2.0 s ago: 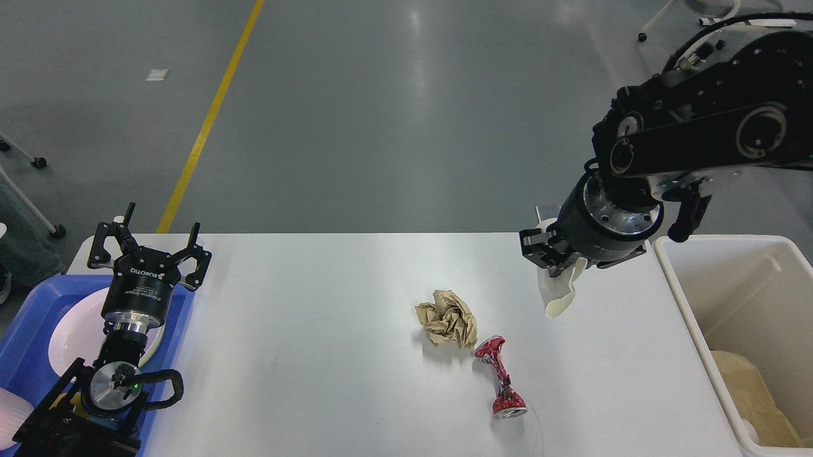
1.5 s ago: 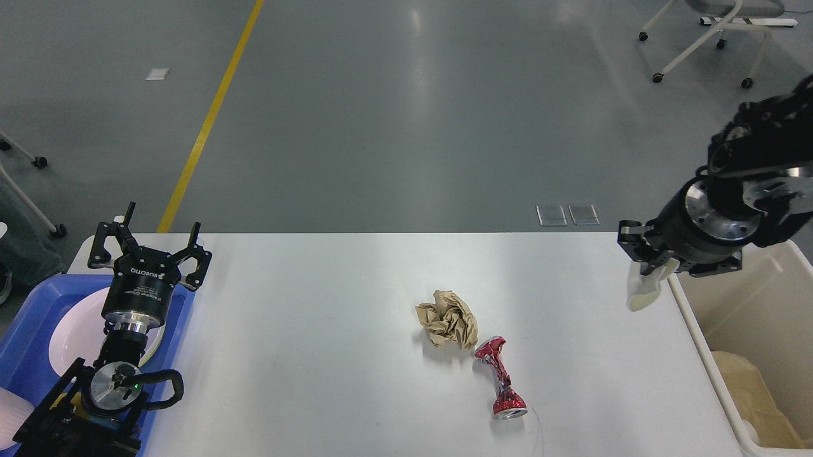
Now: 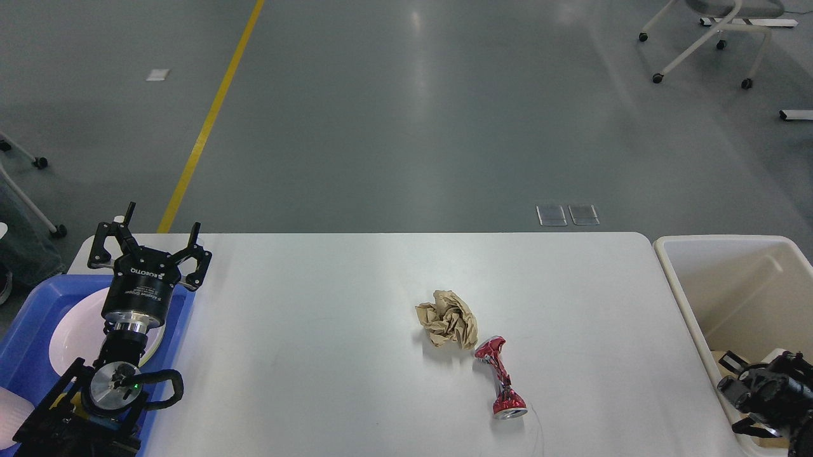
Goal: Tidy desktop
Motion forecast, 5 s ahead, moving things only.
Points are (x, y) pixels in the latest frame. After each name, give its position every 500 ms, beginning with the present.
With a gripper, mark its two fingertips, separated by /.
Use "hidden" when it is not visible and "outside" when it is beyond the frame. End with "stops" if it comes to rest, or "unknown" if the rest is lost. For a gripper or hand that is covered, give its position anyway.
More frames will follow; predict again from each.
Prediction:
crushed white paper cup: (766, 371) (760, 372) (736, 403) stops
right gripper: (725, 358)/(736, 423) (724, 353)/(733, 426) (722, 329)/(744, 400) (675, 267)/(741, 285) (602, 264)/(683, 260) (550, 272)/(634, 263) (537, 298)/(616, 293) (510, 344)/(569, 341) (484, 364)/(530, 363) (478, 370)/(514, 374) (479, 372)/(501, 384)

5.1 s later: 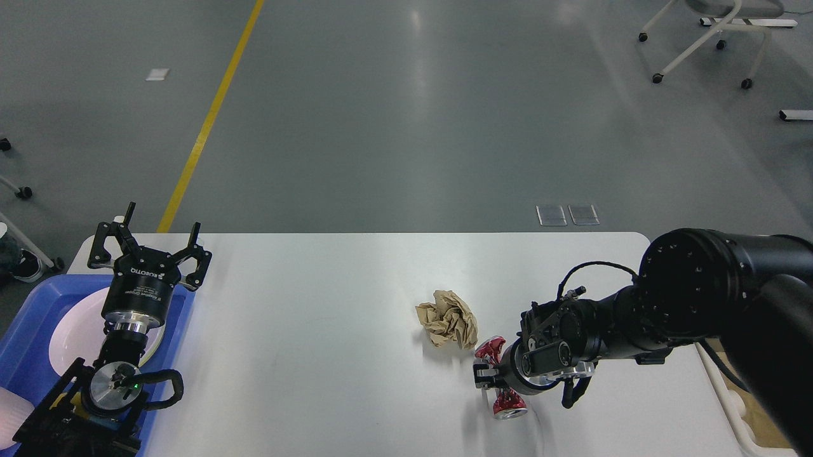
crushed red can: (500, 377) (502, 377) (521, 372) (558, 315) (588, 297) (669, 298) (751, 333) (767, 364) (769, 370) (767, 368) hidden
right gripper: (479, 372)/(498, 386) (480, 373)/(495, 385) (499, 363)/(516, 378) (538, 302)/(554, 321) (566, 279)/(583, 304) (648, 280)/(666, 306) (728, 314)/(749, 343) (737, 354)/(750, 393) (738, 359)/(749, 399) (741, 355)/(746, 414) (729, 349)/(745, 437)

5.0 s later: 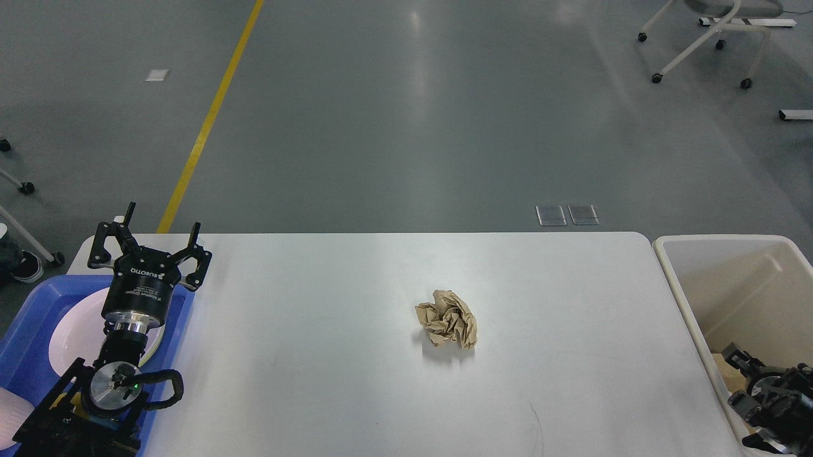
right gripper: (729, 350)/(744, 439) (704, 295)/(780, 355) (645, 244)/(718, 260) (583, 242)/(668, 240) (563, 236)/(652, 237) (483, 259)/(556, 260) (428, 303)/(475, 303) (428, 313)/(464, 325) (416, 329)/(447, 333) (426, 324)/(441, 333) (433, 320)/(445, 329)

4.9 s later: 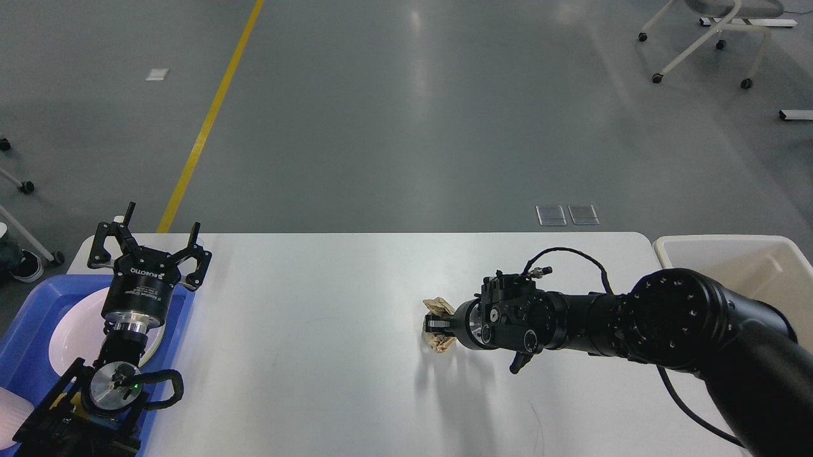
crumpled brown paper ball: (441, 325) (476, 310) (558, 278) (655, 284) (752, 290) (775, 343) (768, 369) (760, 394) (767, 419) (772, 427) (772, 428)
right gripper: (428, 322)/(440, 331) (463, 304)/(476, 314) (542, 264)/(556, 278) (640, 266)/(654, 282) (739, 269)/(752, 286) (751, 330)/(767, 351) (739, 364)/(751, 398) (730, 365)/(744, 421) (723, 320)/(741, 402) (705, 173)/(691, 231) (633, 185)/(675, 161)

